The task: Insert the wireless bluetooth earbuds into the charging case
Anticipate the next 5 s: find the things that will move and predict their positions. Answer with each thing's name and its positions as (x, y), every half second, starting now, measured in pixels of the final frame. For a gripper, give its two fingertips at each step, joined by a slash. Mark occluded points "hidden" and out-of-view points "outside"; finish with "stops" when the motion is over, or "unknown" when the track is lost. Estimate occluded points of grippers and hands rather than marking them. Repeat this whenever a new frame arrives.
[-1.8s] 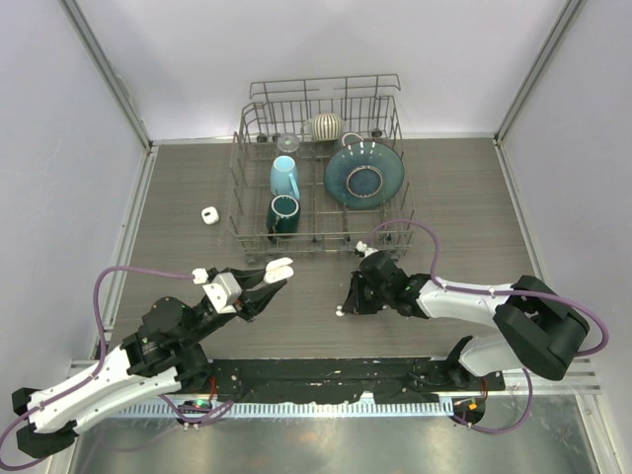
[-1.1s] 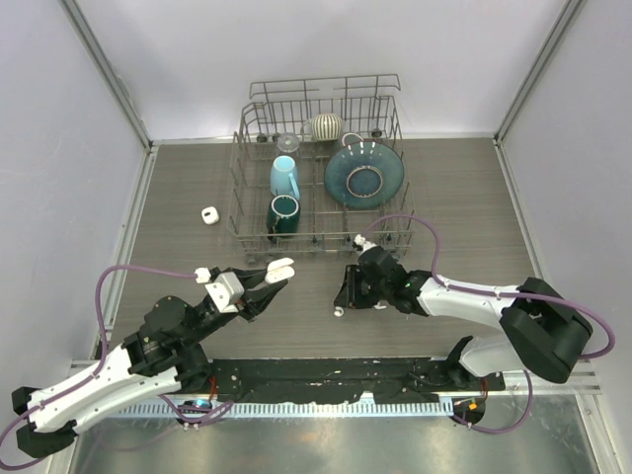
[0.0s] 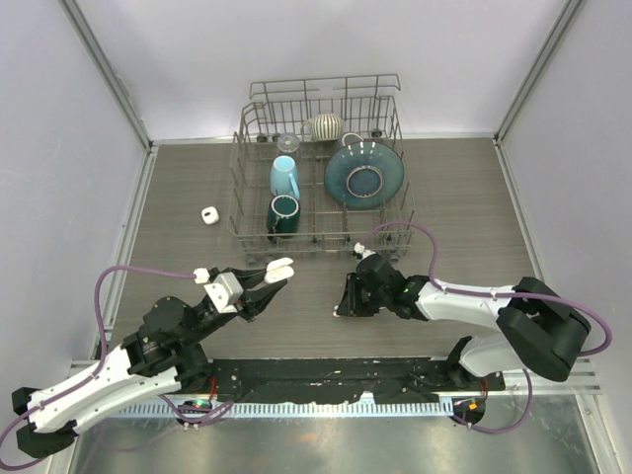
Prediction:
white oval charging case: (279, 270) (279, 270) (279, 268) (275, 262) (276, 256) (283, 253) (283, 250) (283, 249) (286, 252) stops
white clip earbud: (337, 311) (330, 311) (328, 310) (324, 292) (311, 256) (297, 246) (294, 243) (292, 244) (295, 250) stops
robot's left gripper: (282, 270)/(288, 279) (281, 270)/(287, 279) (281, 270)/(287, 279) (277, 261)/(284, 271) (277, 254)/(284, 264) (284, 252)/(291, 262) (286, 247)/(293, 257) (285, 247)/(292, 257) (288, 249)/(295, 259) stops
robot's right gripper: (339, 313)/(343, 312) (332, 310)/(335, 310) (330, 310)/(330, 310) (327, 291)/(327, 291) (318, 254)/(318, 254) (300, 248)/(300, 248) (297, 245)/(297, 245) (297, 245)/(297, 245) (298, 251)/(298, 251) (303, 254)/(303, 254) (301, 249)/(301, 249)

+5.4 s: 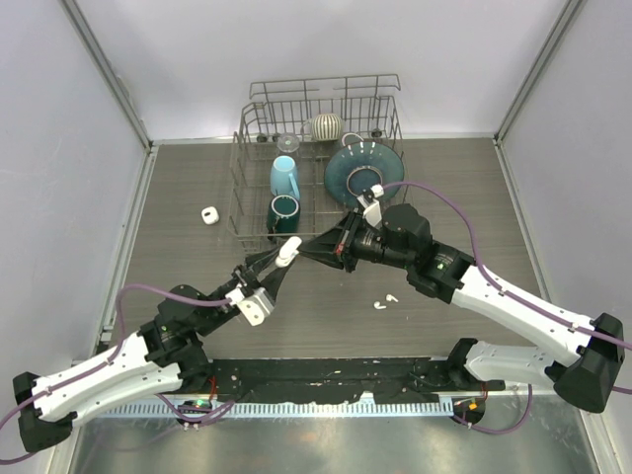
white oval charging case: (288, 251) (286, 250) (284, 247) (282, 244) (284, 247) (283, 248) (289, 254) (295, 260) (310, 266) (312, 264) (307, 263)
white clip earbud: (294, 250) (292, 249) (290, 248) (289, 245) (291, 247) (290, 248) (296, 254) (302, 260) hidden hidden hidden
robot's left gripper: (290, 249)/(297, 258) (289, 248)/(295, 258) (288, 246)/(295, 256) (286, 242)/(294, 252) (288, 245)/(295, 255) (287, 247)/(294, 257) (286, 247)/(294, 257) (297, 258)/(303, 269) (315, 259)/(320, 270) (316, 258)/(322, 268) (312, 252)/(319, 260)
robot's right gripper: (299, 251)/(299, 251) (294, 248)/(297, 254) (292, 241)/(298, 252) (293, 234)/(301, 251) (297, 237)/(299, 244) (297, 238)/(298, 242) (296, 234)/(299, 242) (314, 201)/(323, 207) (302, 250)/(314, 249) (310, 248)/(321, 248) (312, 244)/(322, 245)

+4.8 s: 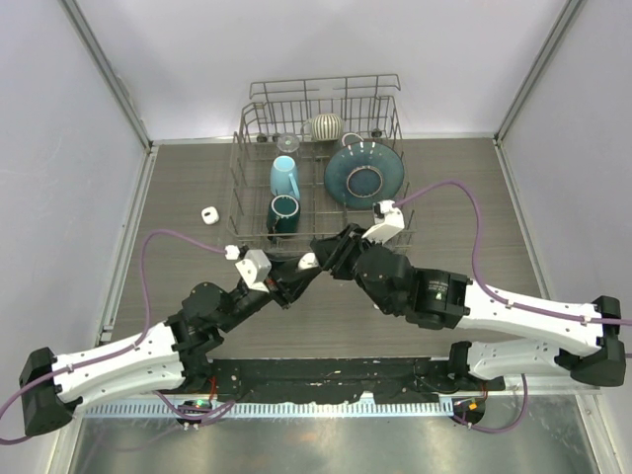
white oval charging case: (309, 262) (306, 273) (308, 309) (315, 319) (315, 319) (314, 319) (305, 321) (282, 323) (271, 325) stops
robot's left gripper: (313, 255)/(319, 263) (304, 262)/(310, 268) (305, 308)/(310, 312) (302, 296)/(328, 308) (259, 283)/(291, 289) (252, 281)/(285, 287) (246, 278)/(279, 283) (246, 279)/(279, 284) (250, 288)/(283, 293) (277, 315)/(295, 318) (249, 257)/(284, 258)
robot's right gripper: (312, 246)/(322, 248) (327, 261)/(348, 262) (364, 256)/(387, 261) (371, 258)/(394, 265) (324, 306)/(352, 302) (300, 321)/(327, 309) (303, 317)/(313, 313) (303, 321)/(321, 313) (301, 305)/(326, 297) (314, 284)/(340, 280) (328, 272)/(354, 270)

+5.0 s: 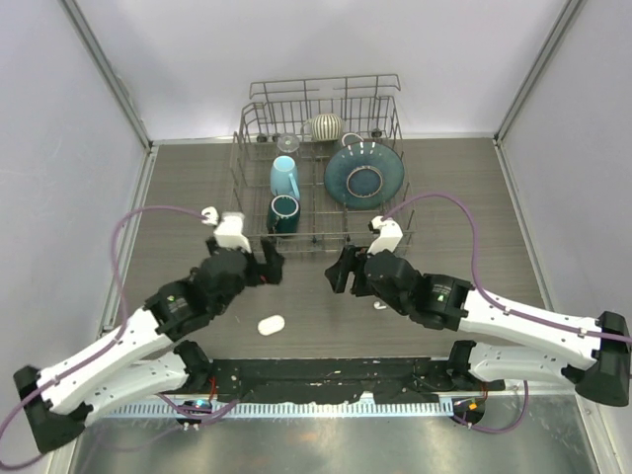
white squarish charging case: (209, 215) (209, 215) (209, 215) (209, 215) (210, 219) (207, 224) (197, 215) (225, 223) (238, 221) (243, 216) (250, 214)
robot's left gripper: (247, 256)/(282, 257) (170, 217)/(204, 201) (190, 209)/(216, 196) (197, 212)/(220, 202) (206, 213)/(217, 208) (202, 228)/(214, 222) (177, 203)/(190, 195) (216, 216)/(225, 207) (231, 216)/(239, 207) (235, 214)/(242, 206) (238, 213)/(245, 205)
robot's right gripper: (328, 272)/(354, 270) (341, 264)/(368, 263) (348, 256)/(377, 255) (350, 252)/(380, 252) (348, 254)/(377, 253) (344, 255)/(372, 254) (323, 258)/(344, 256) (264, 264)/(287, 254) (237, 240)/(264, 229) (239, 224)/(259, 216) (240, 220)/(248, 217)

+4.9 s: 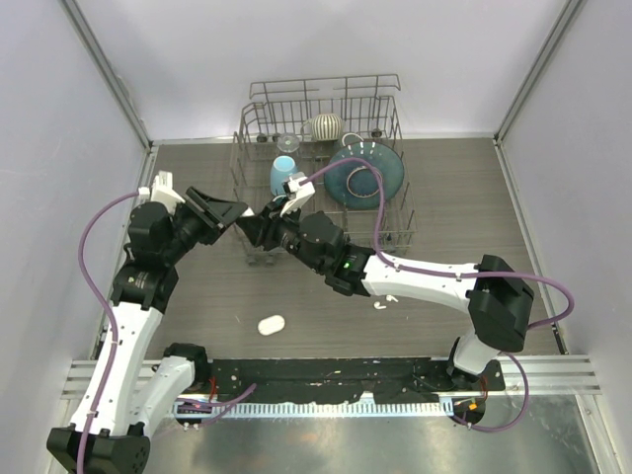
white squarish charging case: (246, 215) (288, 203) (328, 222) (325, 239) (325, 238) (326, 235) (327, 233) (321, 228) (315, 218) (314, 214) (312, 211)
robot's left gripper: (238, 213)/(245, 205) (244, 207)/(263, 202) (284, 211)/(286, 244) (317, 230)/(313, 253) (328, 232)/(327, 241) (324, 232)/(324, 241) (323, 229)/(323, 232) (314, 225)/(315, 229) (310, 215)/(312, 220) (309, 212)/(311, 216) (308, 209)/(310, 213)
robot's right gripper: (240, 220)/(248, 216) (284, 207)/(290, 203) (325, 240)/(327, 235) (324, 243)/(324, 238) (326, 245)/(326, 240) (328, 248)/(328, 239) (328, 241)/(332, 230) (331, 214)/(338, 227) (346, 193)/(339, 218) (319, 201)/(315, 227) (315, 202)/(311, 216)

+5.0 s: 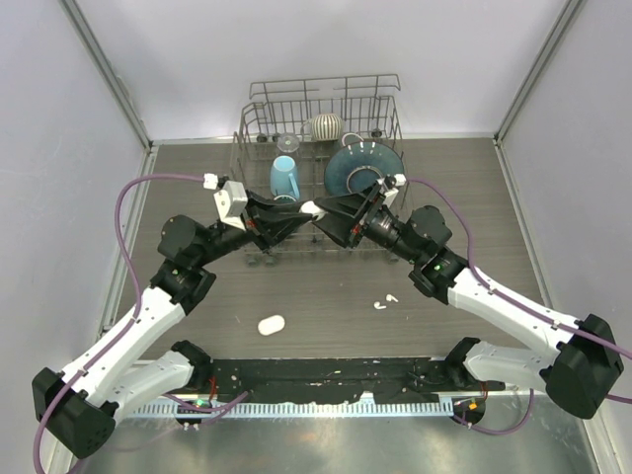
white squarish charging case: (312, 211) (311, 208) (311, 209) (310, 209) (309, 211) (308, 214) (309, 217) (310, 220) (309, 222) (306, 231) (303, 240)
robot's left gripper: (308, 209)/(310, 213) (305, 203)/(315, 223) (309, 203)/(318, 222) (314, 207)/(317, 214) (311, 211)/(315, 218) (310, 213)/(314, 220) (312, 216)/(315, 225) (312, 219)/(316, 227) (314, 223)/(316, 232) (315, 245)/(316, 255) (308, 247)/(310, 257)
robot's right gripper: (315, 202)/(311, 216) (315, 199)/(310, 212) (314, 201)/(310, 215) (312, 202)/(308, 216) (309, 203)/(312, 217) (320, 222)/(334, 224) (318, 227)/(333, 228) (321, 224)/(333, 225) (317, 225)/(330, 227) (311, 216)/(324, 218) (356, 203)/(373, 205)

